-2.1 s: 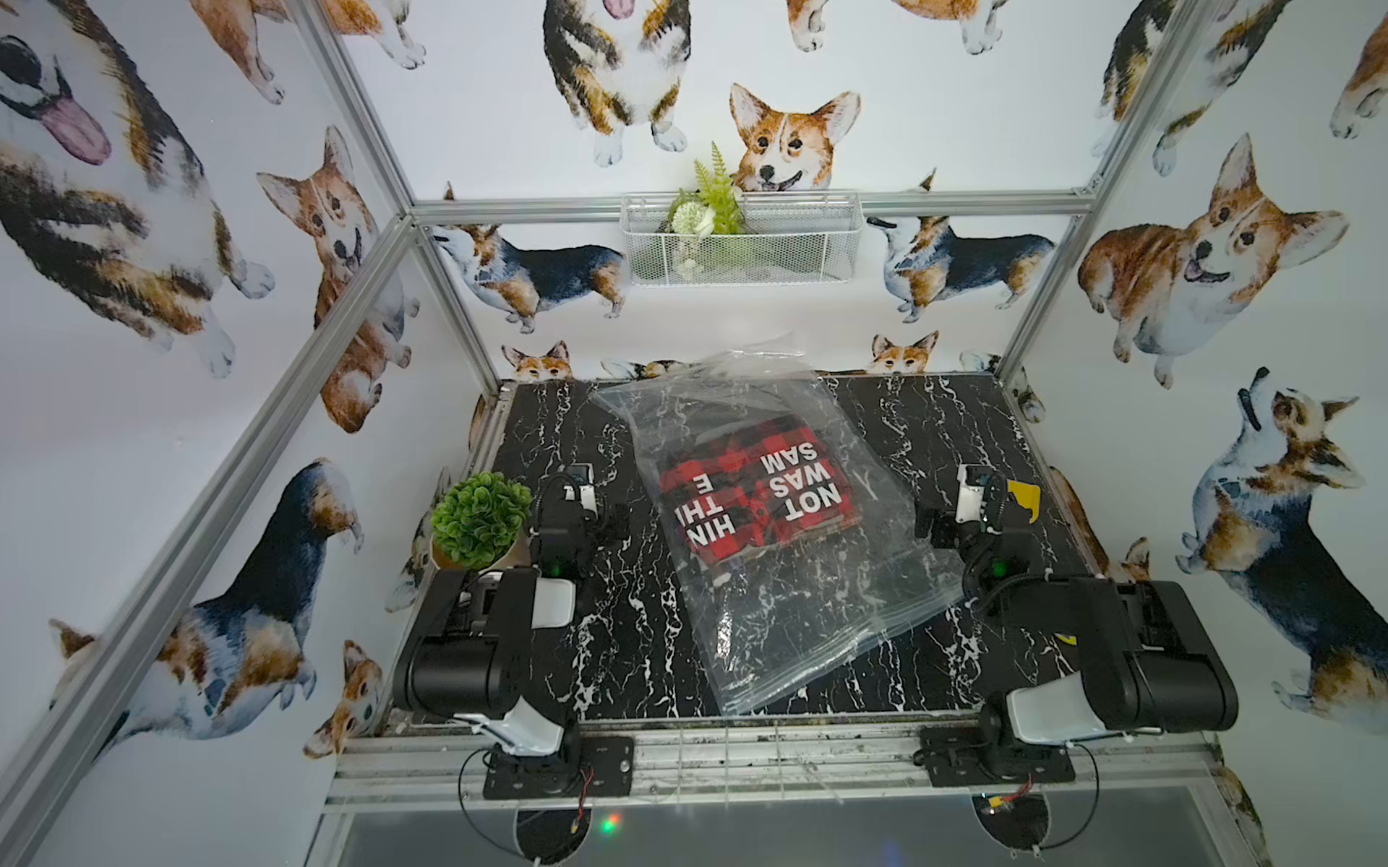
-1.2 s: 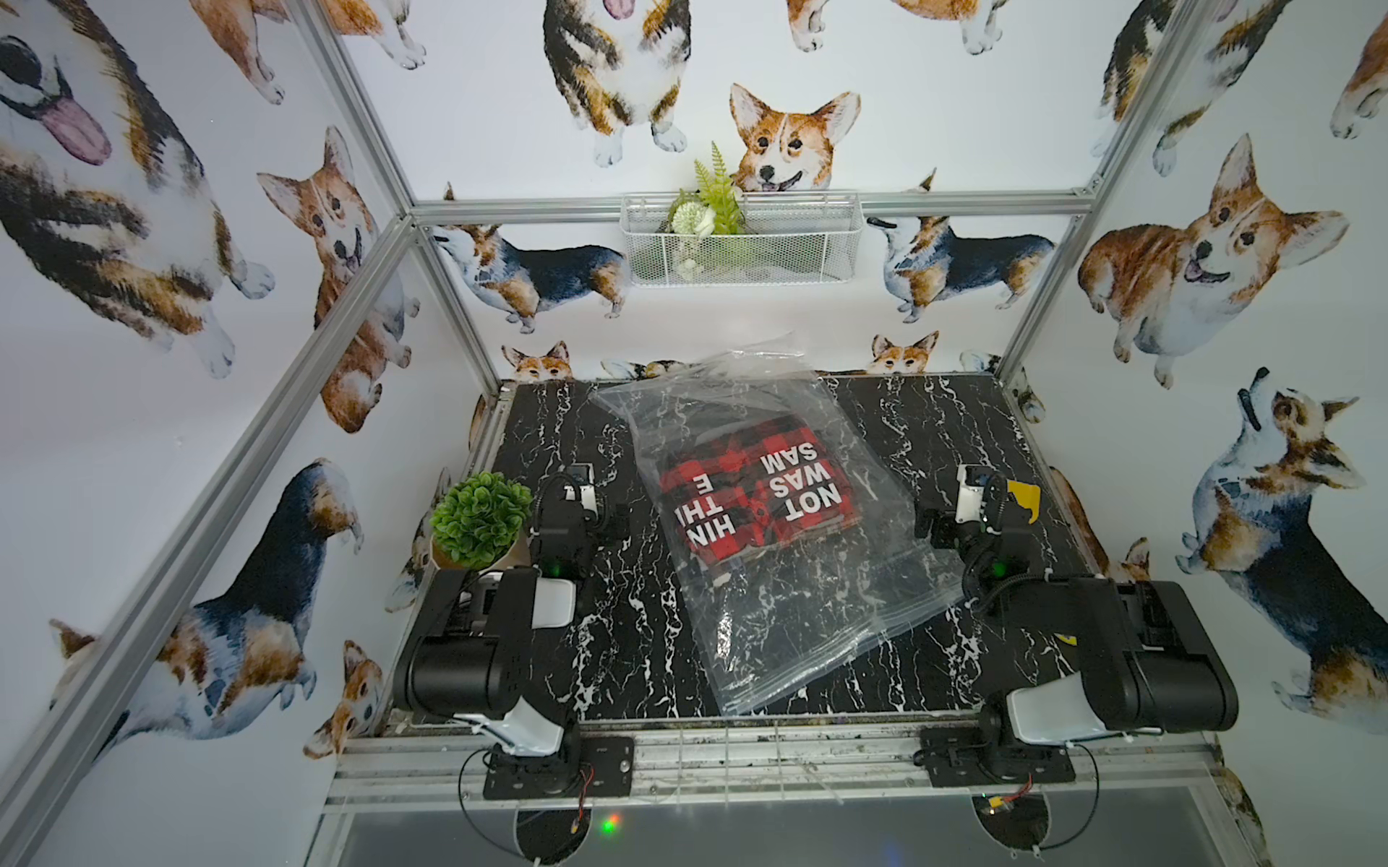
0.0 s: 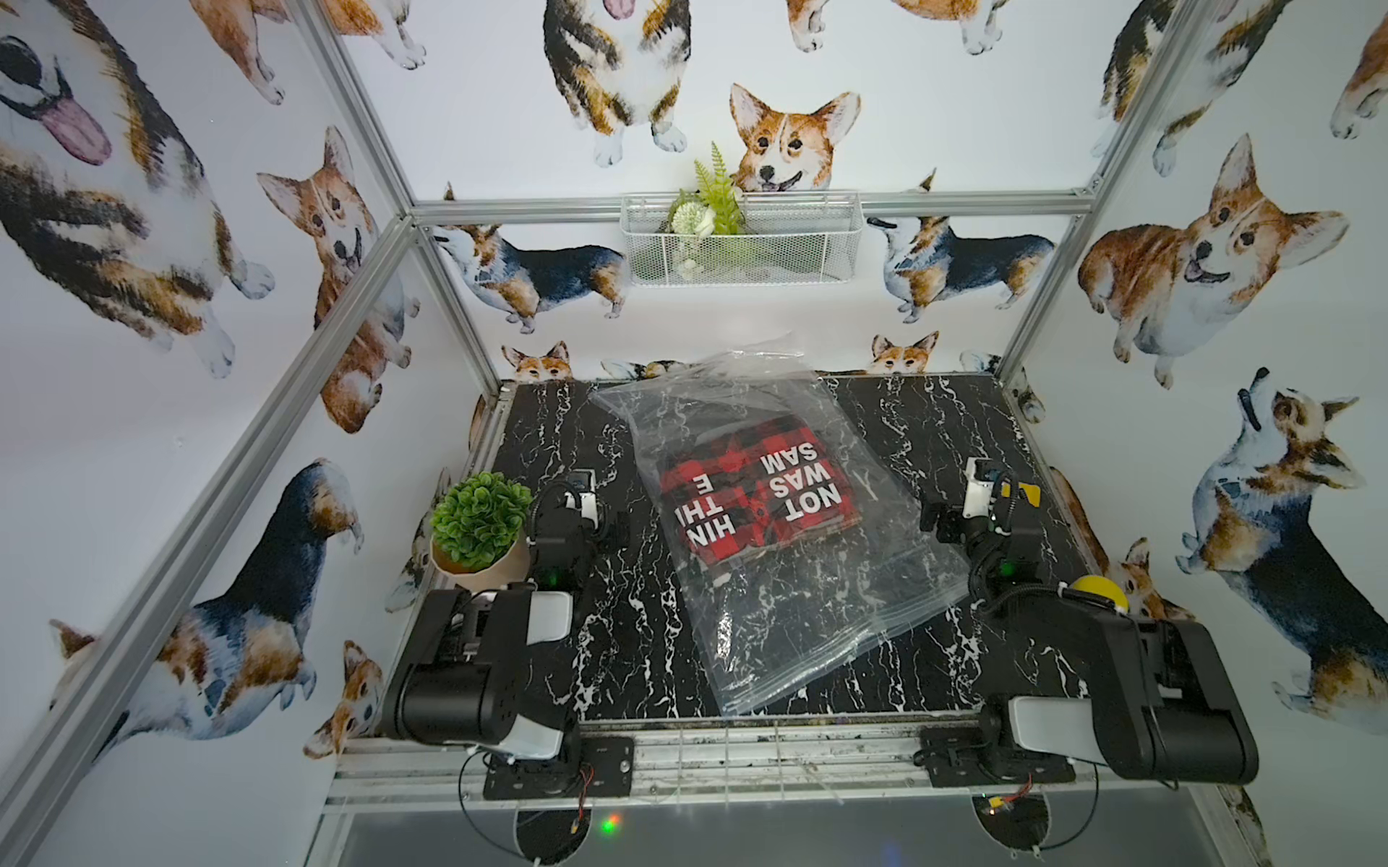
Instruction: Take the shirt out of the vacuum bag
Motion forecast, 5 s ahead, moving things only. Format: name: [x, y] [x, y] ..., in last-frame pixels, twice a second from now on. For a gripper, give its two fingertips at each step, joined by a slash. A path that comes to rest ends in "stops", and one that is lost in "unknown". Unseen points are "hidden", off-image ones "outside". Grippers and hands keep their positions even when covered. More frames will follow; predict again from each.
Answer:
clear plastic vacuum bag: [776, 525] [776, 525] [776, 525] [776, 525] [776, 525] [776, 525] [776, 525] [778, 521] [775, 499] [770, 486] [769, 483]
left gripper: [592, 520]/[627, 522] [583, 472]/[618, 472] [583, 486]/[618, 479] [766, 605]/[755, 644] [894, 639]/[915, 659] [922, 633]/[940, 647] [922, 605]/[933, 618] [931, 576]/[936, 583] [915, 511]/[920, 518] [895, 475]/[900, 482] [890, 464]/[895, 471]
right gripper: [922, 505]/[956, 505] [962, 503]/[993, 502] [989, 516]/[1019, 501] [1000, 505]/[1030, 490] [1004, 509]/[1034, 492] [1022, 509]/[1058, 483] [1041, 512]/[1076, 481] [1047, 512]/[1081, 479] [1045, 513]/[1078, 479] [1035, 519]/[1065, 482] [1007, 526]/[1032, 491]

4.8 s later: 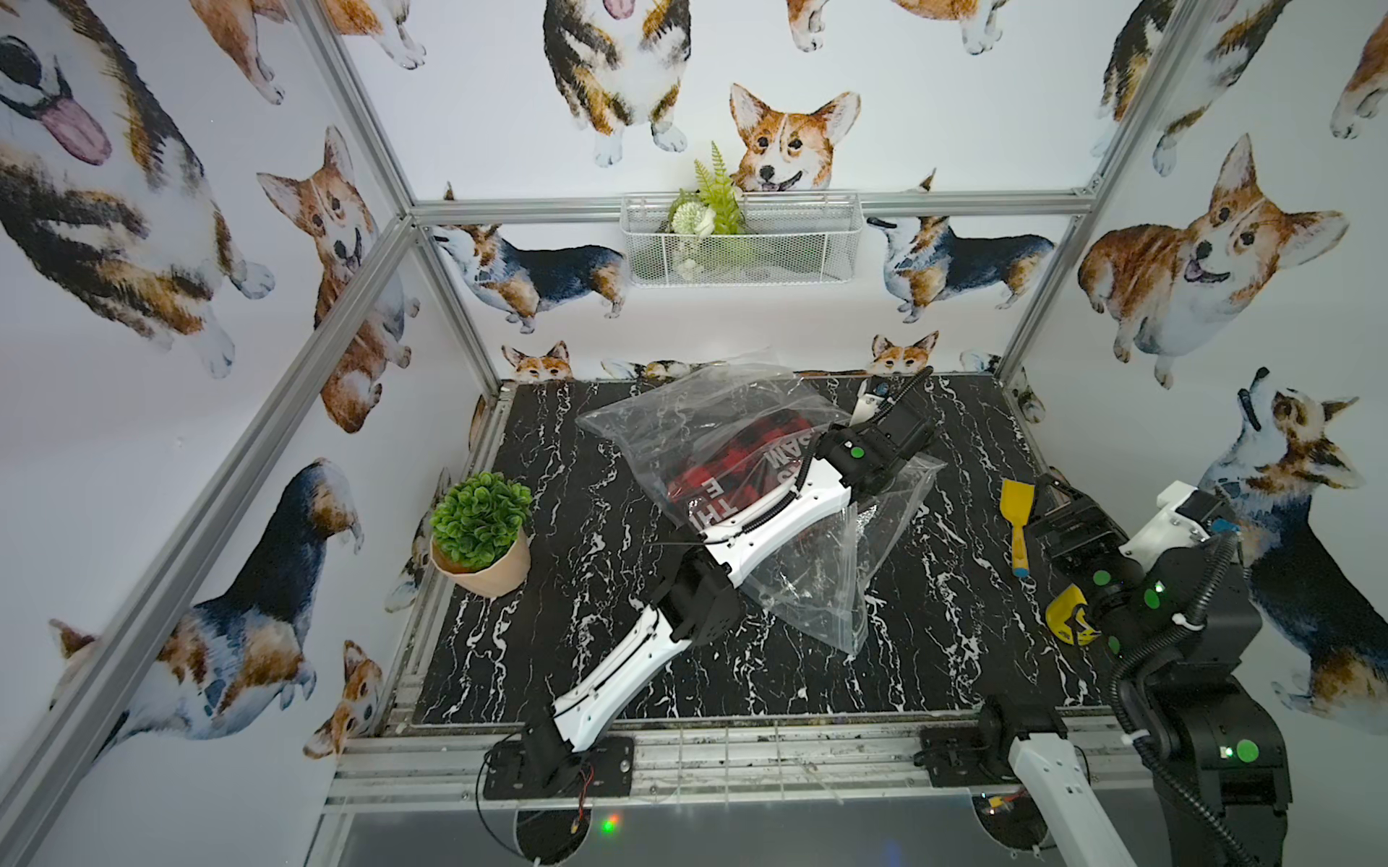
left gripper: [889, 468]/[894, 475] [891, 460]/[896, 466] [876, 438]/[881, 444] [859, 409]/[863, 415] [854, 410]/[859, 416] [872, 444]/[876, 451] [887, 473]/[892, 480] [892, 493]/[897, 500] [898, 510]/[902, 516] [899, 508]/[903, 514] [882, 509]/[886, 515]
right gripper: [1028, 525]/[1056, 486] [982, 527]/[1004, 496] [939, 544]/[961, 516] [917, 551]/[939, 524] [894, 541]/[915, 516] [918, 518]/[933, 493] [940, 510]/[951, 484] [942, 525]/[953, 499] [942, 537]/[953, 510] [930, 541]/[940, 515] [904, 534]/[912, 506]

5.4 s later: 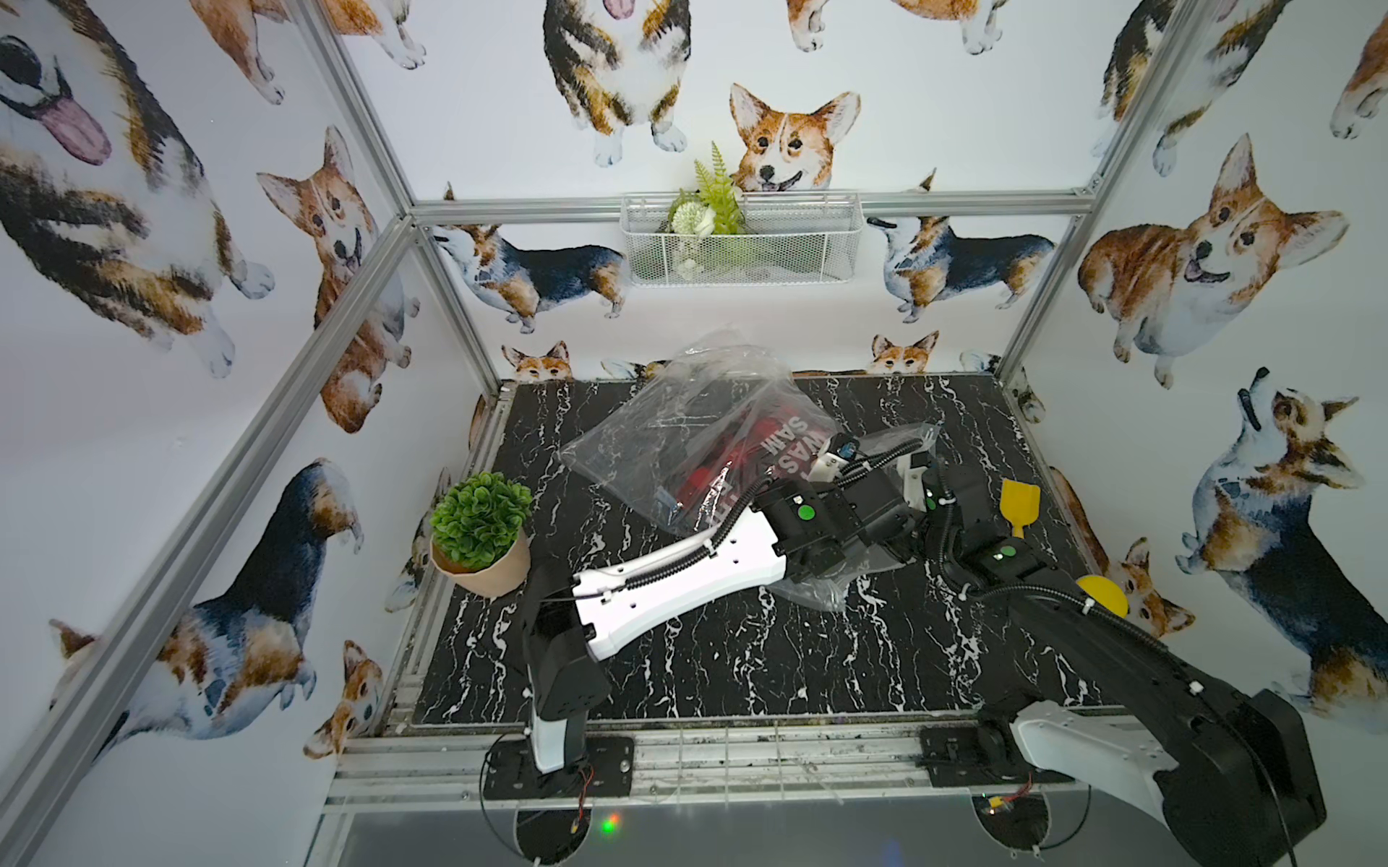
left gripper: [867, 509]/[872, 516] [859, 522]/[863, 529] [860, 535]/[865, 541] [856, 542]/[860, 549] [845, 552]/[849, 558] [838, 559]/[843, 566] stops
right gripper: [881, 527]/[887, 499] [859, 516]/[870, 490] [854, 513]/[865, 487] [848, 509]/[859, 483] [839, 507]/[850, 481] [836, 510]/[847, 484] [834, 512]/[845, 486] [831, 511]/[841, 485] [830, 515]/[841, 489] [824, 515]/[836, 488] [813, 508]/[828, 482]

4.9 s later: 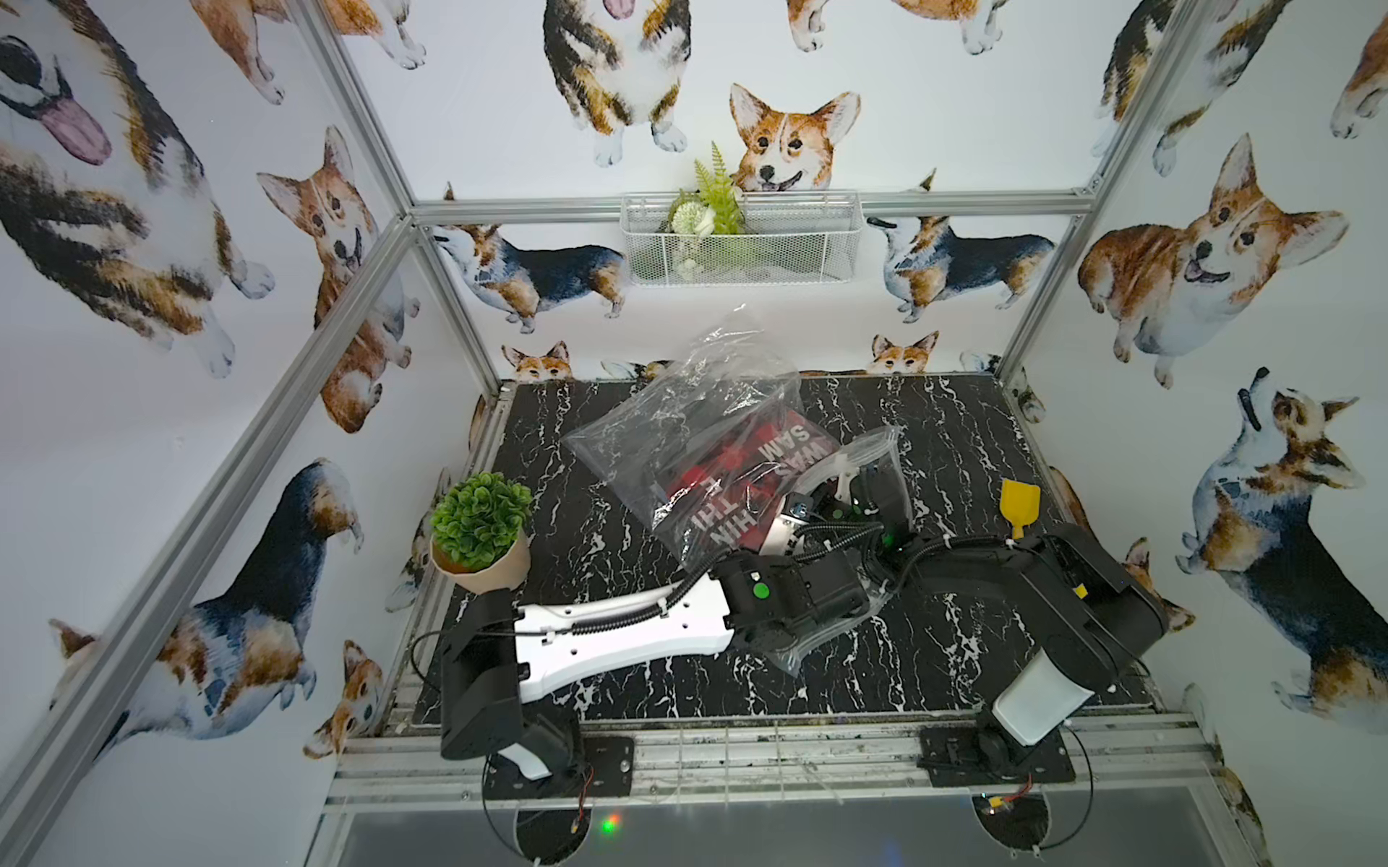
red plaid shirt with white letters: [755, 481] [753, 481] [749, 481] [747, 482] [766, 504] [805, 540] [852, 551] [887, 516] [913, 460] stops
left gripper: [831, 566]/[835, 572] [828, 568]/[833, 574] [825, 570]/[830, 577] [817, 564]/[822, 571] [795, 530]/[800, 537] [789, 526]/[794, 532] [786, 532]/[790, 538] [776, 541]/[781, 548] [766, 551]/[770, 557] stops
right gripper: [815, 509]/[831, 483] [802, 505]/[818, 479] [792, 501]/[805, 479] [795, 498]/[801, 489] [811, 517]/[815, 508] [837, 526]/[841, 518] [886, 526]/[890, 518] [934, 487]/[938, 478] [974, 425]/[976, 416] [960, 430]/[963, 421] [947, 435]/[949, 426]

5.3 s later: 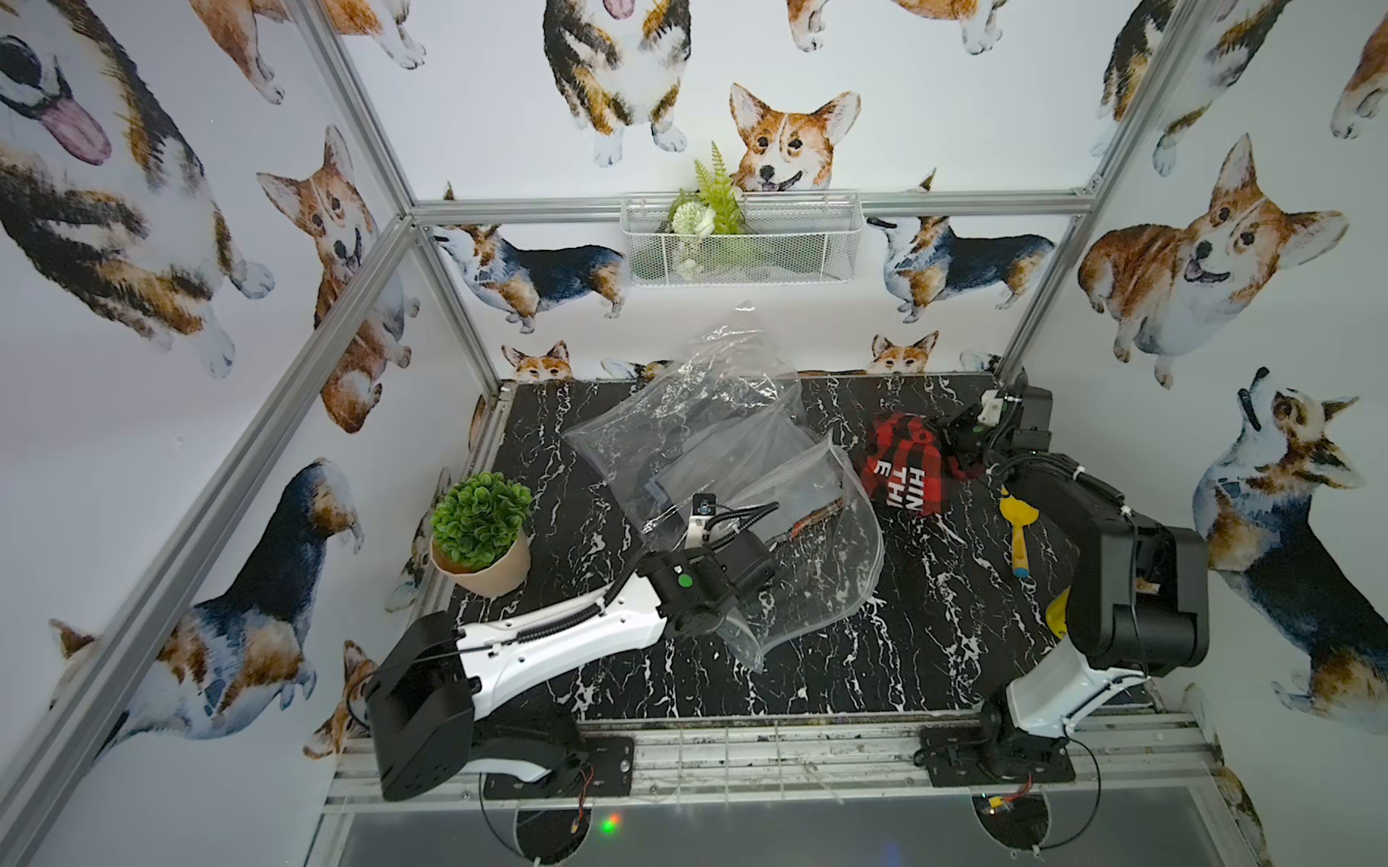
red plaid shirt with white letters: [911, 464] [912, 480] [914, 481] [919, 482] [925, 488] stops
right gripper: [939, 438]/[941, 429] [933, 466]/[935, 457] [943, 466]/[945, 457] [949, 457]/[951, 449] [941, 456]/[945, 445] [940, 487]/[949, 469] [948, 516]/[964, 492] [915, 533]/[936, 507] [913, 544]/[937, 520] [912, 537]/[935, 513] [910, 526]/[927, 505]

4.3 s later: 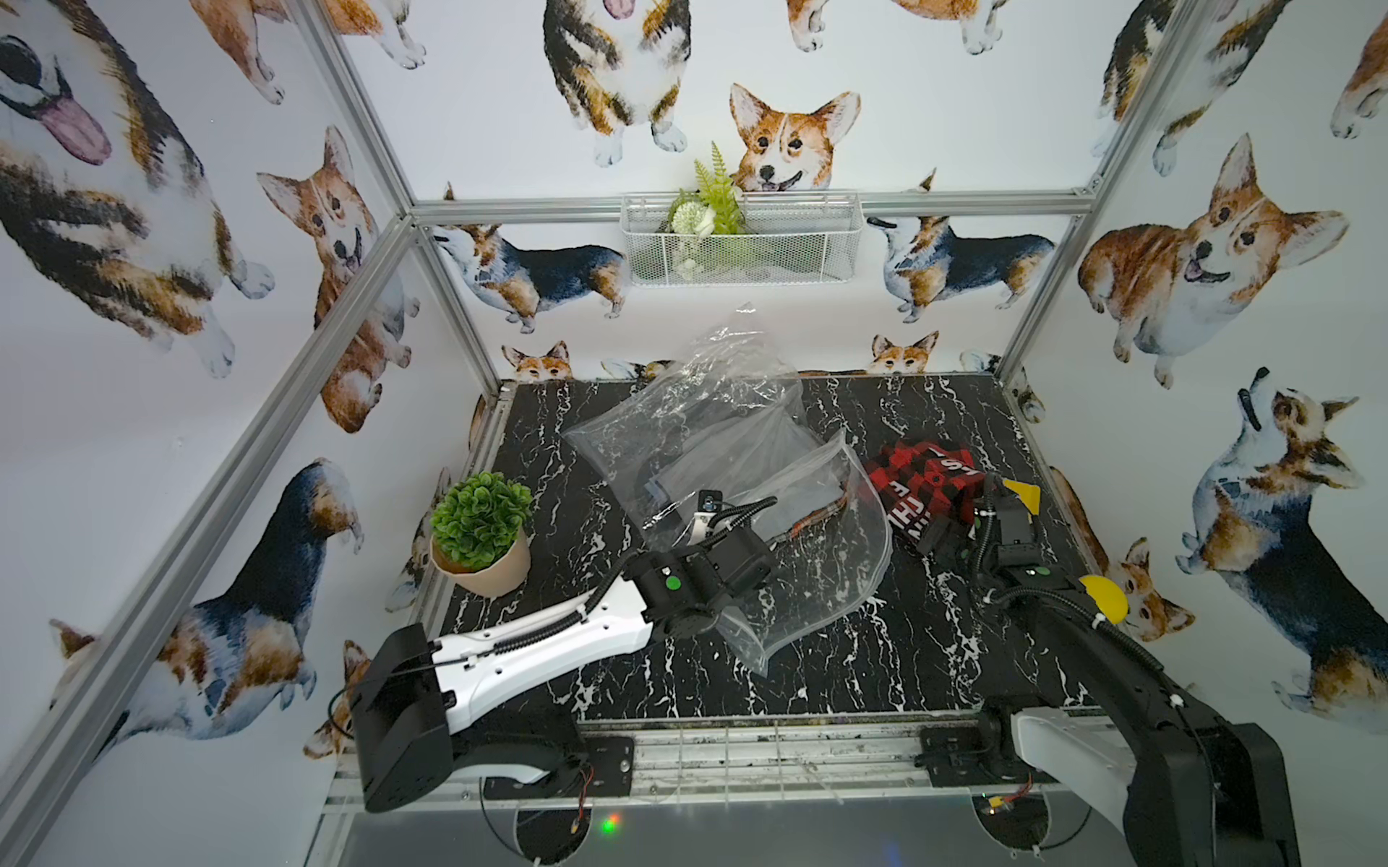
left gripper: [755, 553]/[759, 559] [755, 555]/[759, 561] [753, 557]/[757, 564] [750, 549]/[754, 555] [748, 542]/[753, 548] [748, 535]/[753, 542] [740, 542]/[744, 548] [734, 545]/[738, 551] [730, 547]/[735, 554] stops
right gripper: [915, 544]/[939, 520] [907, 527]/[928, 503] [915, 525]/[926, 509] [900, 529]/[909, 517] [887, 538]/[900, 520] [909, 553]/[933, 525] [796, 577]/[818, 548] [770, 547]/[793, 523] [755, 526]/[779, 504] [756, 517]/[781, 497] [757, 509]/[783, 490]

